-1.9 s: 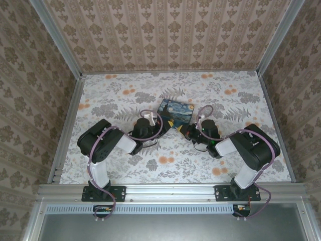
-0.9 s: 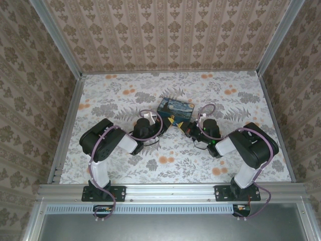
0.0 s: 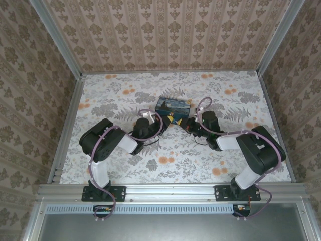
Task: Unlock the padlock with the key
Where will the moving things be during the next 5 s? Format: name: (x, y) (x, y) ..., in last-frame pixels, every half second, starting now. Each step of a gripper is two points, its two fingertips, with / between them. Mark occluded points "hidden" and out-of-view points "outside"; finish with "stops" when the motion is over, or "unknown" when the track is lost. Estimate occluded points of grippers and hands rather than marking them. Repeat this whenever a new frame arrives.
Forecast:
Starry Night tin box: (173, 111) (175, 111) (172, 110) stops
robot's right gripper: (178, 122)/(178, 123) (178, 121)/(178, 121) (178, 121)/(178, 121) (180, 122)/(180, 122) (177, 121)/(178, 121) (179, 120)/(179, 121) (177, 119)/(177, 119) (177, 120)/(177, 120) (176, 119)/(176, 119) (174, 117)/(174, 117) (172, 112)/(174, 118)

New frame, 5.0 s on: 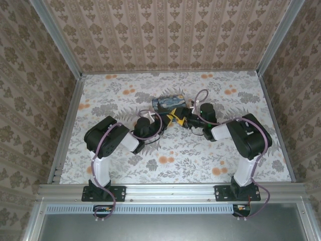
small silver keys: (175, 124) (175, 128) (175, 129) hidden hidden (174, 129) (175, 130) (175, 131) (174, 129) stops
robot's left gripper: (172, 119)/(172, 118) (172, 123)/(172, 122) (172, 123)/(172, 123) (171, 125)/(172, 124) (171, 125)/(172, 125) (171, 125)/(171, 125) (171, 125)/(171, 125) (169, 130)/(171, 125) (164, 129)/(169, 122) (158, 113)/(166, 107) (153, 114)/(161, 108)
robot's right gripper: (172, 112)/(174, 118) (179, 124)/(185, 128) (174, 132)/(182, 129) (176, 134)/(183, 129) (175, 130)/(180, 127) (176, 128)/(176, 128) (173, 128)/(178, 126) (173, 125)/(179, 125) (174, 110)/(179, 111) (176, 120)/(181, 121) (171, 123)/(176, 123)

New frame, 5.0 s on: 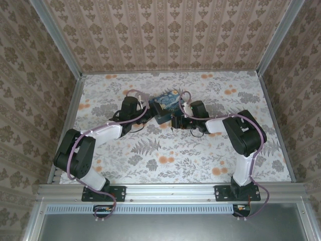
Starry Night tin box: (168, 106) (167, 106) (167, 106) (167, 106) (166, 106) (167, 106) (168, 106) (169, 105) (170, 104) (172, 101) (173, 99)
small blue padlock: (173, 120) (172, 120) (171, 120) (171, 120) (170, 120) (170, 120) (171, 119) (173, 116) (175, 113) (178, 109) (180, 107)
small silver keys: (172, 129) (168, 124) (168, 124) (168, 124) (167, 124) (167, 125) (167, 124) (170, 122) (172, 119) (176, 115) (179, 111)
robot's left gripper: (153, 114)/(161, 108) (153, 113)/(161, 107) (153, 113)/(161, 107) (153, 112)/(162, 106) (154, 109)/(162, 103) (153, 108)/(166, 108) (148, 111)/(162, 112) (150, 110)/(164, 112) (152, 109)/(165, 111) (155, 107)/(167, 108) (156, 106)/(168, 107)
robot's right gripper: (171, 123)/(176, 123) (175, 124)/(176, 124) (174, 120)/(178, 121) (170, 120)/(174, 121) (171, 120)/(171, 120) (171, 121)/(172, 121) (173, 120)/(173, 121) (175, 118)/(176, 118) (177, 115)/(177, 116) (180, 111)/(180, 112) (181, 108)/(181, 108)

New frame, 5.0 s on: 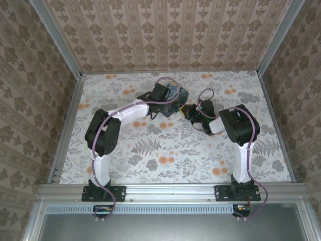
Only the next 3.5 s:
small blue padlock: (180, 107) (182, 101) (179, 105) (169, 124) (168, 141) stops
small silver keys: (179, 111) (180, 106) (177, 110) (168, 129) (167, 146) (170, 147) stops
robot's left gripper: (156, 106)/(168, 107) (157, 104)/(169, 106) (157, 104)/(169, 105) (156, 106)/(170, 107) (150, 113)/(167, 115) (114, 104)/(133, 102) (87, 114)/(106, 112) (94, 116)/(112, 115)
robot's right gripper: (181, 108)/(181, 109) (181, 103)/(181, 103) (186, 98)/(186, 99) (180, 115)/(180, 115) (166, 137)/(171, 140) (194, 106)/(206, 112) (224, 102)/(241, 108) (222, 113)/(239, 116)

